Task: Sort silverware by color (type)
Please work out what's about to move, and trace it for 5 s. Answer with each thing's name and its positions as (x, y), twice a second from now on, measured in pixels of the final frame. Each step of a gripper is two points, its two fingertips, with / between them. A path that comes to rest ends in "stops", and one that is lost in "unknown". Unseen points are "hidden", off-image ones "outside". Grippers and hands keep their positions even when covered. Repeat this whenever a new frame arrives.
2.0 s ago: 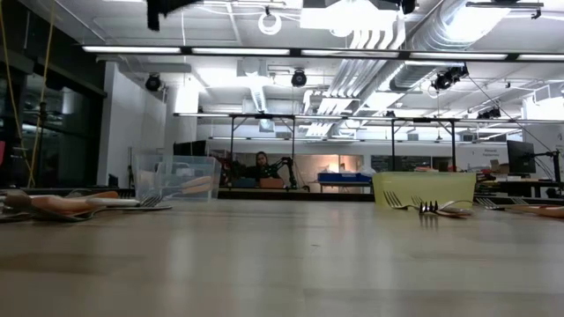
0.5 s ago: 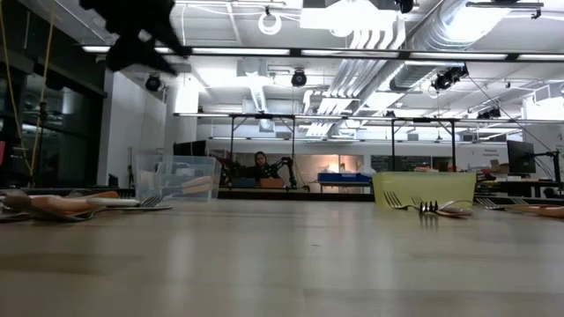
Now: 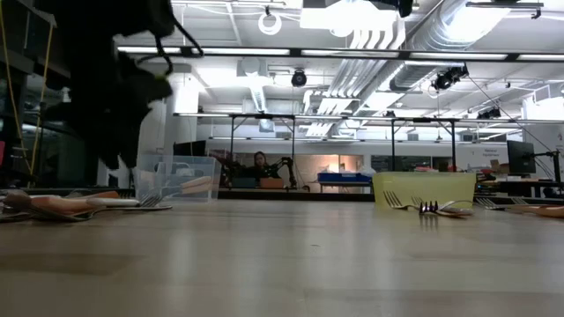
fork with light wooden handle: (92, 204) (93, 204) (93, 203) (92, 202) (101, 179) (186, 82) (255, 2) (246, 16) (214, 78) (175, 149) (175, 167)
robot's left gripper: (118, 172)/(134, 171) (117, 195)/(133, 197) (122, 206)/(135, 208) (135, 206)/(136, 206) (142, 183)/(142, 183) (232, 73)/(233, 73) outside outside (218, 83)/(218, 83) (196, 148)/(197, 148) (194, 163)/(194, 163)
robot's right gripper: outside outside/(345, 13) outside/(346, 14) outside/(346, 14) outside/(346, 14) outside/(346, 14) outside outside outside outside outside/(331, 1)

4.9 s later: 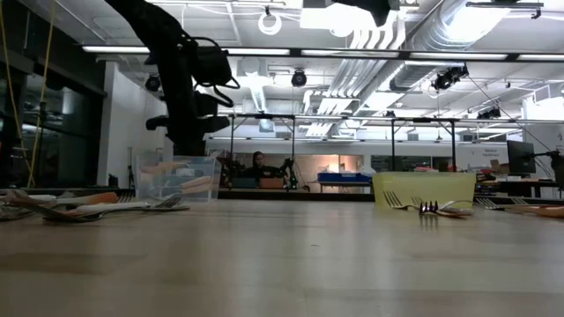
fork with light wooden handle: (175, 166) (175, 172) (175, 179) stops
robot's left gripper: (194, 161)/(194, 161) (192, 175)/(193, 175) (188, 176)/(196, 177) (192, 135)/(205, 135) (214, 11)/outside outside outside outside outside outside outside
robot's right gripper: outside outside/(331, 1) outside/(332, 0) outside outside outside outside (389, 83)/(405, 95) (481, 175)/(510, 172) (495, 208)/(527, 206) (511, 209)/(516, 208)

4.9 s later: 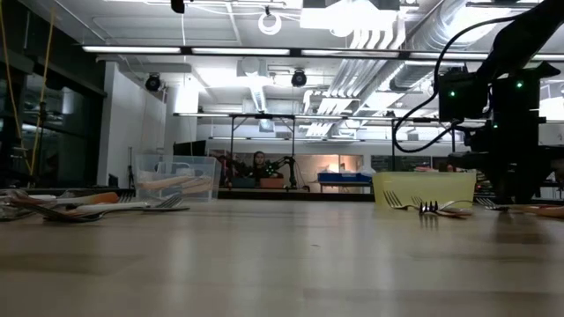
fork with light wooden handle: (520, 208) (516, 208) (483, 176) (430, 114) (358, 28) (337, 3) (317, 1) (300, 3) (284, 6) (233, 4) (211, 4)
fork with orange handle: (518, 210) (518, 210) (502, 187) (516, 210) stops
robot's left gripper: outside outside outside outside outside outside outside (313, 4)/outside (302, 5)/outside (238, 2)/outside (211, 6)/(211, 1)
robot's right gripper: (508, 209)/(519, 208) (509, 208)/(510, 208) (464, 170)/(464, 170) (422, 116)/(422, 116) (345, 11)/(345, 11) outside outside outside outside outside outside

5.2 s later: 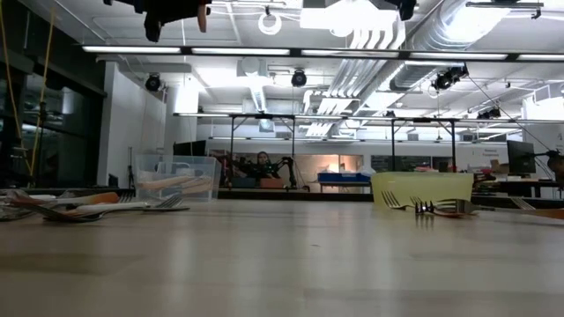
fork with light wooden handle: (202, 4) (193, 93) (177, 161) (177, 171) (173, 178) stops
robot's left gripper: (210, 10)/(211, 6) (182, 116)/(185, 114) (169, 171)/(172, 171) (164, 179)/(168, 179) (160, 177)/(174, 176) (173, 130)/(186, 123) outside outside outside stops
robot's right gripper: outside outside/(355, 1) outside/(347, 19) outside/(347, 18) outside/(347, 18) outside/(347, 18) outside/(344, 8) outside/(343, 1) outside/(343, 2) (360, 34)/(365, 54) (476, 151)/(489, 159)

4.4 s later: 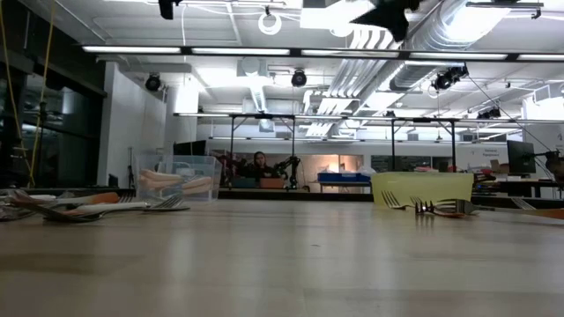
fork with orange handle: (516, 210) (516, 210) (516, 210) (516, 210) (526, 209) (533, 190) (481, 132) (375, 57) (308, 12) (299, 15) (292, 18)
robot's right gripper: (347, 3)/(350, 25) (463, 134)/(475, 143) (504, 188)/(520, 194) (492, 210)/(508, 212) (510, 223)/(515, 222) (528, 193)/(528, 193) (420, 120)/(420, 120) (317, 27)/(317, 27) outside (287, 9)/(287, 9) (288, 8)/(288, 8)

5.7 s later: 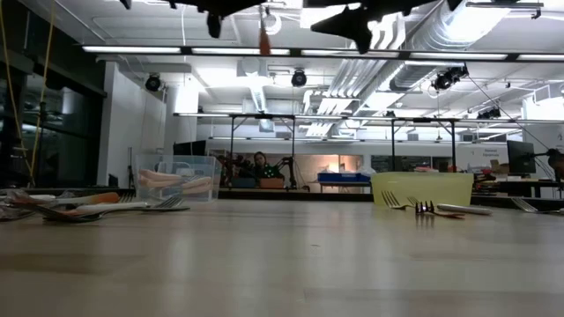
fork with orange handle: (262, 21) (227, 17) (207, 19) hidden hidden hidden hidden hidden hidden hidden hidden
robot's right gripper: (310, 8)/(313, 29) outside/(355, 17) outside/(354, 15) (356, 12)/(360, 32) (357, 16)/(361, 34) (357, 16)/(361, 34) (357, 16)/(361, 34) (357, 16)/(361, 34) (357, 16)/(361, 34) (357, 16)/(361, 34) (355, 11)/(359, 30)

